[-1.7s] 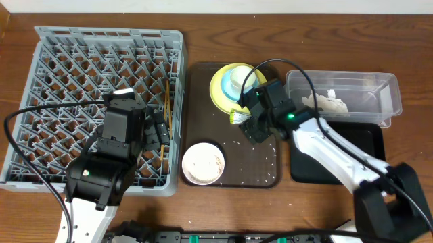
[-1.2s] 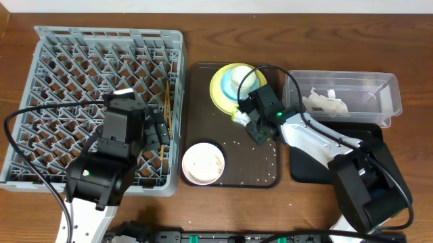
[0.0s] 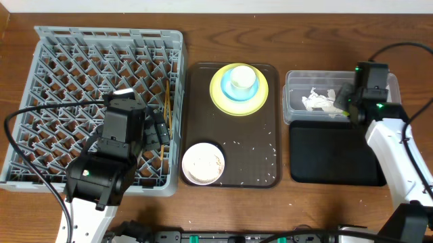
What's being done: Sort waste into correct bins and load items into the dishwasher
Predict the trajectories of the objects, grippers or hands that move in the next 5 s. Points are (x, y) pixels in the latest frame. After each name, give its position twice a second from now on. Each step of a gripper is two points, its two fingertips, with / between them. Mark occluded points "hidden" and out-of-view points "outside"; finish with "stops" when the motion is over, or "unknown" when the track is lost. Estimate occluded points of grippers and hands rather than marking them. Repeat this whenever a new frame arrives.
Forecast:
yellow-green snack wrapper: (359, 108) (352, 103) (346, 101) stops
white bowl: (203, 163) (203, 163) (203, 164) (203, 164) (202, 165) (219, 158) (248, 144) (250, 143) (253, 146) (257, 143) (294, 140)
rice food scraps: (204, 164) (204, 164) (204, 164) (204, 165) (203, 165) (220, 159) (248, 145) (250, 144) hidden (259, 142) (294, 141)
robot's right gripper: (354, 96)/(354, 96) (352, 89)/(358, 102) (314, 78)/(326, 90) (218, 138)/(218, 138) (204, 165)/(204, 165) (239, 152)/(239, 152) (263, 135)/(263, 135) (231, 144)/(238, 141) (237, 158)/(239, 157) (238, 156)/(238, 156) (276, 141)/(276, 141)

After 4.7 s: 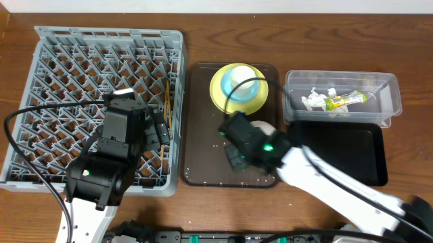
white bowl: (259, 141) (311, 139) (323, 141) (333, 142) (335, 139) (336, 138) (336, 138) (340, 134) (343, 130) (343, 130) (338, 106)
rice food scraps: (259, 142) (311, 141) (326, 149) (337, 157) (335, 162) (334, 164) (335, 163) stops
robot's right gripper: (240, 151)/(240, 151) (290, 134)/(290, 134) (315, 130)/(315, 130) (333, 137)/(333, 137) (336, 135)/(336, 135) (336, 135)/(336, 135) (338, 133)/(338, 133) (342, 128)/(342, 128) (345, 124)/(345, 124) (345, 124)/(345, 124) (348, 106)/(348, 106)

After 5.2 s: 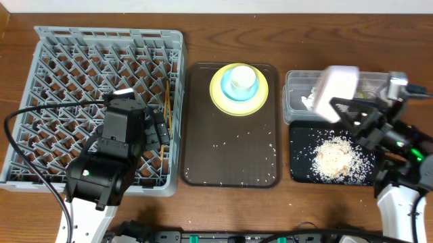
white bowl: (336, 93) (252, 134) (248, 145) (245, 146) stops
robot's left gripper: (135, 127)/(172, 124) (135, 127)/(172, 124) (135, 127)/(172, 124) (135, 127)/(172, 124) (135, 127)/(172, 124) (135, 127)/(172, 124) (135, 127)/(172, 124) (135, 127)/(172, 124) (158, 88)/(192, 89) (197, 68)/(229, 66) (253, 60)/(269, 63)
robot's right gripper: (331, 100)/(331, 100) (245, 131)/(245, 131) (232, 155)/(232, 155) (222, 154)/(237, 150) (272, 128)/(292, 130) (350, 136)/(375, 157) (349, 136)/(379, 161) stops

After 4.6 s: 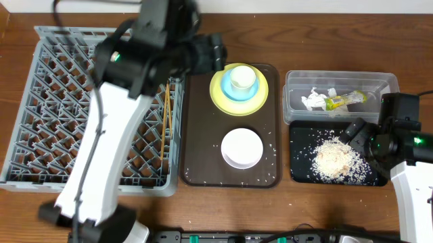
white bowl: (242, 148) (242, 148) (242, 148) (242, 148) (242, 148) (242, 148) (242, 148) (249, 158) (252, 163) stops
white cup: (242, 79) (242, 79) (242, 79) hidden hidden hidden (198, 105) (244, 121) (267, 130) stops
robot's left gripper: (208, 60)/(237, 59) (257, 62)/(277, 67) (260, 78)/(271, 82) (255, 86)/(263, 89) (254, 95)/(256, 95) (252, 82)/(254, 82) (196, 66)/(197, 65) (155, 78)/(156, 77) (147, 85)/(157, 81) (85, 116)/(124, 109) (76, 138)/(124, 134)
robot's right gripper: (349, 136)/(380, 161) (349, 136)/(380, 161) (349, 136)/(380, 161) (349, 136)/(380, 161) (349, 136)/(380, 161) (349, 136)/(380, 161) (349, 136)/(380, 161) (349, 136)/(380, 161) (349, 136)/(380, 161) (356, 113)/(385, 138) (309, 109)/(332, 126)

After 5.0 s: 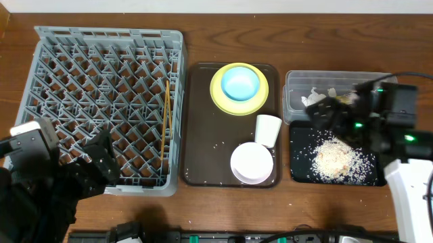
white bowl: (252, 163) (252, 163) (250, 159) (232, 143) (170, 129) (112, 127) (105, 135) (121, 128) (127, 128) (128, 130) (139, 136)
white cup: (267, 130) (267, 130) (268, 128) (270, 119) stops
robot's right gripper: (309, 109)/(332, 126) (232, 155)/(246, 152) (232, 169)/(239, 165) (211, 147)/(211, 147) (135, 88)/(135, 88) (115, 139)/(115, 139) (100, 157)/(100, 157) (116, 135)/(117, 135) (127, 130)/(129, 129) (135, 125)/(138, 125) (159, 99)/(165, 103)

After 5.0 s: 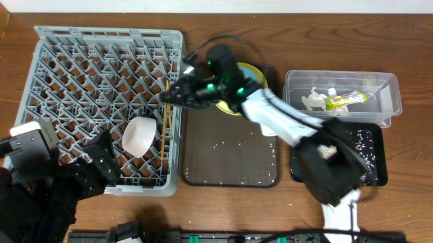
white cup: (270, 119) (270, 119) (270, 119) hidden hidden (198, 120) (198, 129) hidden hidden hidden hidden
yellow plate: (239, 89) (239, 89) (239, 89) (233, 88) (228, 88) stops
light blue bowl: (239, 84) (239, 84) (239, 84) (235, 83) (229, 83) stops
robot's right gripper: (159, 99)/(165, 103) (242, 95)/(260, 93) (262, 123)/(283, 119) (255, 136)/(274, 133) (232, 159)/(247, 152) (230, 153)/(245, 145) (197, 121)/(214, 112) (188, 150)/(202, 138) (214, 147)/(226, 137) (212, 195)/(223, 184) (245, 179)/(259, 171)

